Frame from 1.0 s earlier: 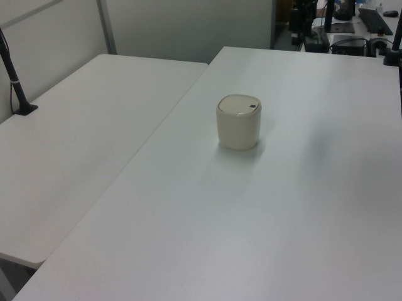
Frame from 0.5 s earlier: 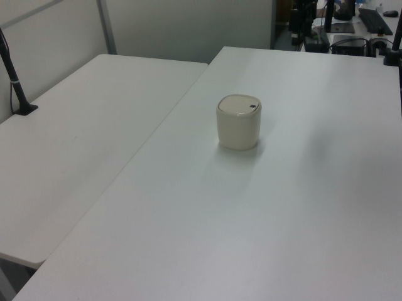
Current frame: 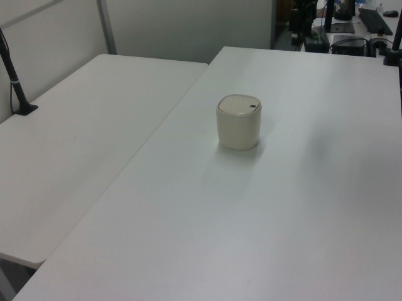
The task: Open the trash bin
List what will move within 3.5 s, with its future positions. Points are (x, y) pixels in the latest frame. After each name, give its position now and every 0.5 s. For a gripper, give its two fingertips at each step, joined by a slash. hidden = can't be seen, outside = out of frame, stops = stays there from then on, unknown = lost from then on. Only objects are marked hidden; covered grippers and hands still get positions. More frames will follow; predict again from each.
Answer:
gripper: (307, 37)/(296, 46) (306, 38)/(295, 46) (303, 43)/(298, 48) (286, 54)/(286, 54) (252, 83)/(252, 83) (245, 93)/(245, 93) (244, 104)/(244, 105) (269, 84)/(269, 84)

